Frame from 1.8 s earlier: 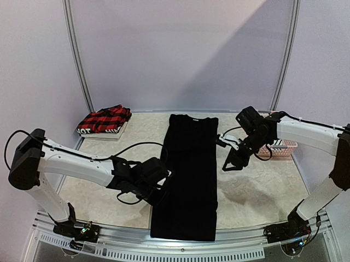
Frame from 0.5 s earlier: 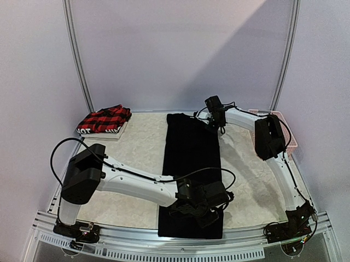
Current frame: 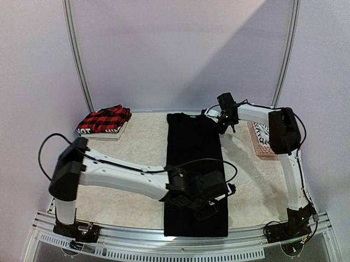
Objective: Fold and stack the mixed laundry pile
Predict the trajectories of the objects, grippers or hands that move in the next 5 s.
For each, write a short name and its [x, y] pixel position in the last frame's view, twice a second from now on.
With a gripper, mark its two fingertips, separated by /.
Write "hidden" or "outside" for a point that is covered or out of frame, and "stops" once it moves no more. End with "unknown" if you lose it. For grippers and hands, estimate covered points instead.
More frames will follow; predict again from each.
black T-shirt: [195, 179] [195, 179] [195, 179] [195, 179] [195, 179] [195, 179] [195, 177] [195, 171] [194, 161] [194, 156] [194, 153]
robot's left gripper: [208, 201]/[213, 212] [157, 196]/[165, 207] [155, 218]/[165, 220] [161, 221]/[170, 220] [166, 225]/[174, 224] [167, 228]/[174, 227] [167, 229]/[168, 229] [165, 214]/[166, 214] [164, 191]/[164, 191] [164, 172]/[165, 172] [167, 156]/[167, 156]
robot's right gripper: [213, 130]/[217, 123] [231, 158]/[233, 146] [235, 219]/[228, 206] [233, 231]/[225, 223] [228, 234]/[220, 227] [223, 233]/[217, 228] [223, 229]/[223, 229] [226, 216]/[225, 215] [225, 195]/[225, 194] [222, 174]/[222, 173] [218, 154]/[218, 153]

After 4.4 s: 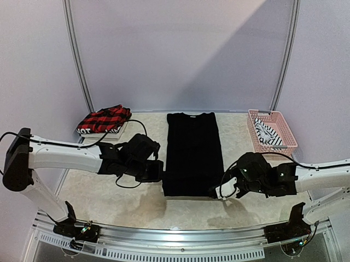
black T-shirt: [194, 157] [194, 154] [194, 150] [194, 149] [194, 148] [194, 148] [194, 148] [194, 148] [194, 148] [194, 148] [198, 151]
robot's left gripper: [164, 176]/[164, 176] [166, 160]/[166, 160] [170, 150]/[170, 150] [171, 146]/[172, 146] [161, 138]/[168, 138] [175, 155]/[180, 165] [169, 173]/[170, 181] [168, 176]/[169, 182] [168, 176]/[168, 179] [167, 176]/[167, 176] [170, 175]/[170, 175]
robot's right gripper: [223, 179]/[223, 178] [219, 160]/[219, 159] [216, 151]/[216, 150] [215, 146]/[215, 146] [218, 139]/[221, 127] [225, 152]/[227, 138] [224, 184]/[223, 172] [223, 185]/[222, 175] [222, 182]/[222, 176] [223, 171]/[223, 169] [234, 171]/[234, 169]

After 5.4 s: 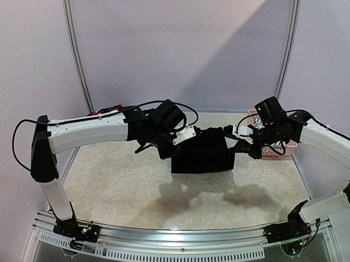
black T-shirt: [202, 152] [200, 142] [198, 141] [198, 141] [198, 141] [198, 141] [198, 141] [196, 142] [184, 143] [161, 133] [138, 123]
robot's left gripper: [176, 147]/[176, 148] [179, 123]/[179, 123] [170, 115]/[177, 123] [157, 118]/[169, 118] [158, 138]/[168, 132] [167, 138]/[175, 131] [176, 141]/[183, 134] [181, 141]/[181, 141] [166, 138]/[167, 137] [137, 125]/[138, 125] [123, 109]/[124, 109]
robot's right gripper: [233, 151]/[234, 150] [227, 125]/[228, 124] [219, 124]/[223, 118] [219, 122]/[224, 119] [215, 139]/[220, 137] [214, 142]/[218, 141] [213, 142]/[217, 142] [213, 143]/[217, 142] [222, 146]/[226, 144] [222, 148]/[226, 147] [222, 150]/[226, 149]

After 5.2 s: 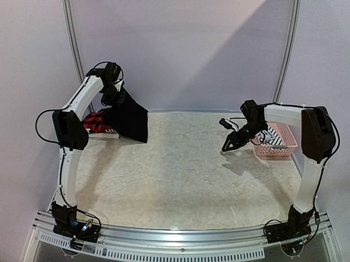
black T-shirt: [127, 118] [116, 109] [109, 109] [99, 111] [102, 114] [102, 115] stops
robot's left gripper: [118, 106]/[119, 106] [107, 98]/[108, 98] [97, 97]/[98, 97] [85, 103]/[86, 103] [94, 101]/[98, 101] [83, 86]/[96, 88] [115, 104]/[127, 110] [116, 116]/[125, 122] [119, 123]/[123, 127] [113, 116]/[113, 116] [110, 118]/[116, 123]
robot's right gripper: [222, 151]/[226, 149] [222, 151]/[226, 150] [222, 155]/[226, 153] [221, 159]/[225, 158] stops

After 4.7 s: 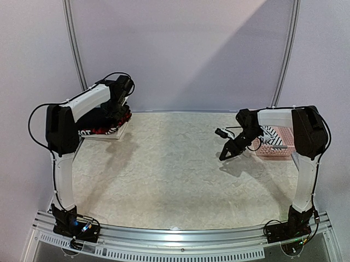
black-and-white striped shirt: [269, 136] [269, 136] [269, 136] [269, 136] [268, 134] [257, 109] [232, 102] [210, 149] [205, 171] stops
robot's left gripper: [111, 115]/[111, 115] [118, 108]/[126, 113] [150, 139]/[160, 145] [177, 158]/[187, 166] [178, 157]/[189, 165] [168, 142]/[180, 151] [149, 134]/[162, 142] [142, 134]/[155, 143] [169, 170]/[177, 179] [190, 196]/[199, 202] [194, 200]/[196, 201]
robot's right gripper: [220, 160]/[223, 159] [224, 155]/[227, 154] [253, 123]/[258, 121] [261, 130]/[267, 128] [263, 131]/[263, 130] [260, 82]/[260, 82] [243, 63]/[243, 62] [236, 85]/[236, 83] [251, 151]/[254, 145] [236, 143]/[240, 137] [231, 148]/[231, 147]

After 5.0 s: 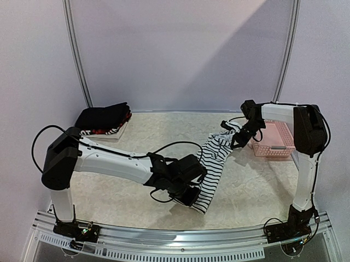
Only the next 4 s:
black-and-white striped shirt: [205, 171] [205, 171] [205, 171] [202, 168] [186, 146] [176, 125] [176, 145] [177, 127] [178, 116]
robot's left gripper: [194, 200]/[196, 201] [178, 185]/[186, 187] [182, 197]/[189, 198] [187, 193]/[187, 193] [147, 125]/[147, 125] [106, 108]/[106, 108] [112, 111]/[112, 111] [118, 73]/[119, 73] [111, 136]/[115, 137]
robot's right gripper: [231, 148]/[231, 147] [230, 148]/[231, 148] [230, 148]/[230, 148] [230, 148]/[230, 148] [235, 111]/[235, 111] [242, 95]/[242, 95] [237, 113]/[237, 112] [229, 93]/[229, 93] [233, 171]/[231, 162]

